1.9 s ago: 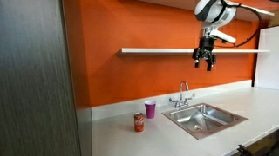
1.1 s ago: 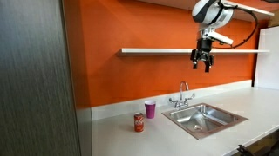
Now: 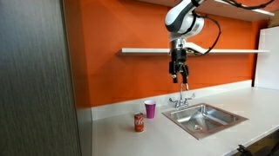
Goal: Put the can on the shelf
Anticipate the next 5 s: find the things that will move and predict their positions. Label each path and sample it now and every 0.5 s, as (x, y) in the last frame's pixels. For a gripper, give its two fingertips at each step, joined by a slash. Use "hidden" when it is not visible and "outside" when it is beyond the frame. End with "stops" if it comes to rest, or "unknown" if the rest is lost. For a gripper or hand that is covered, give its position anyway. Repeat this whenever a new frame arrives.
gripper: (185, 84)/(177, 83) (179, 90)/(171, 91) (174, 98)/(166, 100) (171, 105)/(163, 107) (164, 111)/(157, 115) (159, 114)/(152, 119) (157, 117)/(150, 121) (157, 118)/(150, 122) (153, 120)/(146, 125) (150, 119)/(143, 124) (147, 119)/(139, 123)

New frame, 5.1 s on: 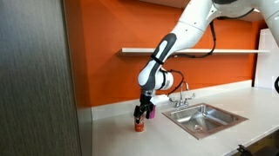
red soda can: (139, 122) (139, 122) (139, 122) (139, 122) (139, 122) (140, 121) (140, 121) (142, 119) (144, 116) (150, 113) (159, 109)
gripper: (147, 118)/(138, 123) (146, 117)/(138, 122) (145, 117)/(137, 122) (145, 117)/(137, 122) (145, 117)/(136, 122) (143, 117)/(135, 121) (142, 118)/(136, 121) (143, 117)/(138, 120) (145, 114)/(140, 117) (151, 110)/(146, 113) (160, 107)/(155, 109)

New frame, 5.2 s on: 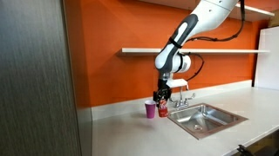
red soda can: (163, 107) (170, 100) (177, 89) (181, 77) (178, 61) (173, 46) (167, 35) (162, 32) (158, 32) (155, 34) (154, 36)
gripper: (164, 105)/(158, 108) (172, 98)/(166, 100) (180, 88)/(174, 89) (184, 76)/(177, 76) (180, 60)/(173, 60) (176, 43)/(169, 43) (170, 35)/(163, 34) (165, 32)/(158, 31) (160, 31)/(154, 30) (158, 34)/(151, 33) (156, 36)/(150, 36)

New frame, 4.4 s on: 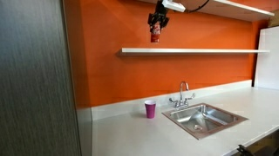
red soda can: (155, 33) (154, 36) (153, 38) (153, 40) stops
gripper: (158, 33)/(152, 33) (157, 36)/(150, 35) (155, 37)/(149, 37) (156, 39)/(149, 39) (156, 40)/(149, 40) (157, 40)/(149, 40) (159, 42)/(149, 42) (160, 42)/(150, 42) (160, 42)/(150, 42) (161, 39)/(150, 39) (163, 39)/(152, 39)

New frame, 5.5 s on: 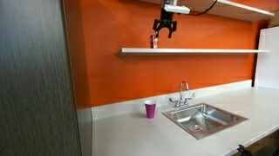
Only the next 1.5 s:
gripper: (169, 38)/(158, 38) (177, 41)/(165, 41) (185, 48)/(173, 48) (194, 57)/(181, 58)

